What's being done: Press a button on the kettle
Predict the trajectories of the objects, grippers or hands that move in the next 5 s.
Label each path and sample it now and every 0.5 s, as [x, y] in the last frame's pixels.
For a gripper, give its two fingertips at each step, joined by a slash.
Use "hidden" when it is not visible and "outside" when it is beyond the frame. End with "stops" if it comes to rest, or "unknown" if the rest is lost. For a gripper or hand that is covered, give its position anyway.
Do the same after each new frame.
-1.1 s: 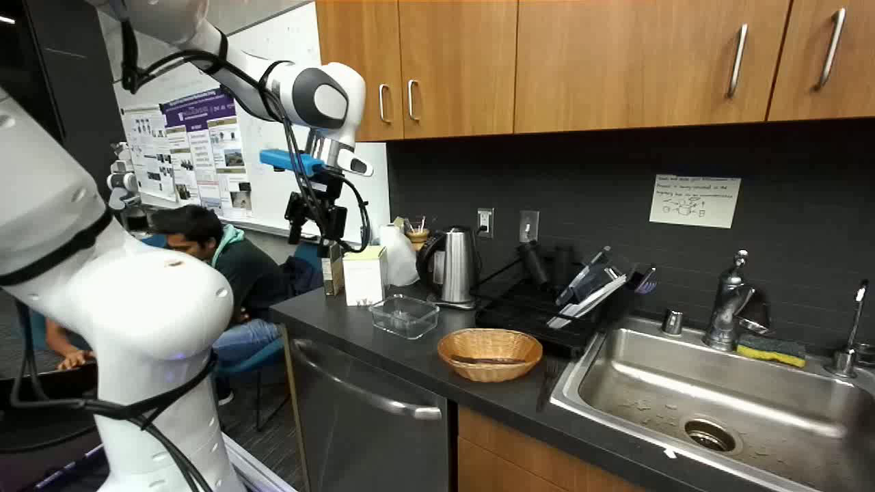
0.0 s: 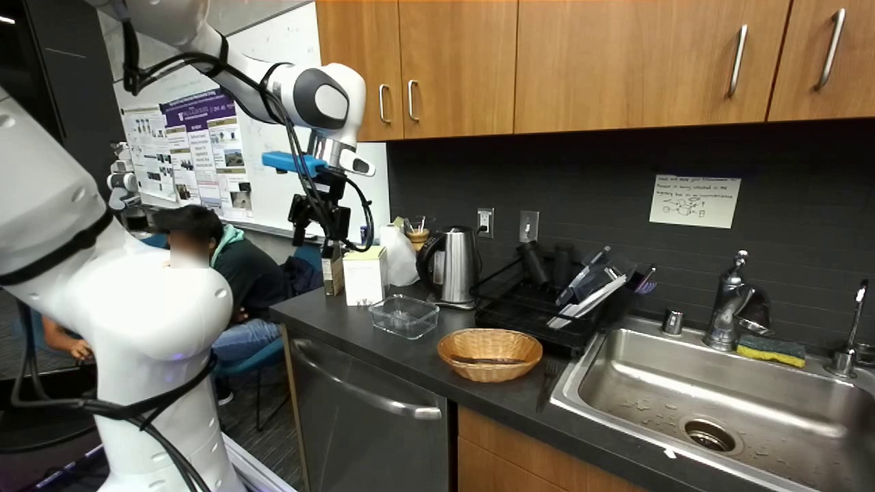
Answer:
gripper: [326, 258]/[299, 247] [348, 255]/[319, 248] [369, 255]/[349, 252] [379, 253]/[377, 253] [401, 246]/[401, 246] [405, 248]/[403, 248] [403, 248]/[403, 248] [411, 243]/[411, 243] [423, 241]/[422, 241] [423, 246]/[423, 246] [430, 245]/[430, 245]

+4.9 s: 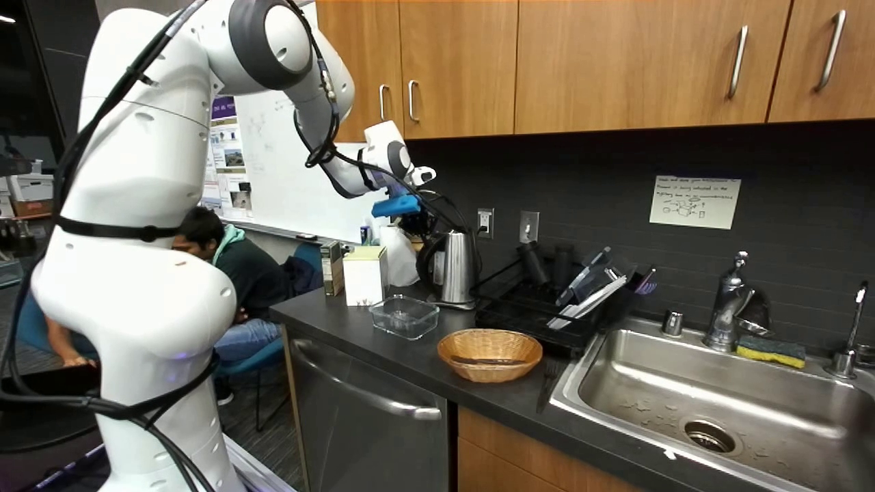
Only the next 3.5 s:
gripper: [429, 245]/[429, 245] [430, 246]/[430, 246] [423, 247]/[422, 247] [423, 248]/[423, 248] [420, 248]/[420, 248] [412, 249]/[411, 249] [400, 250]/[400, 250] [378, 254]/[378, 254]

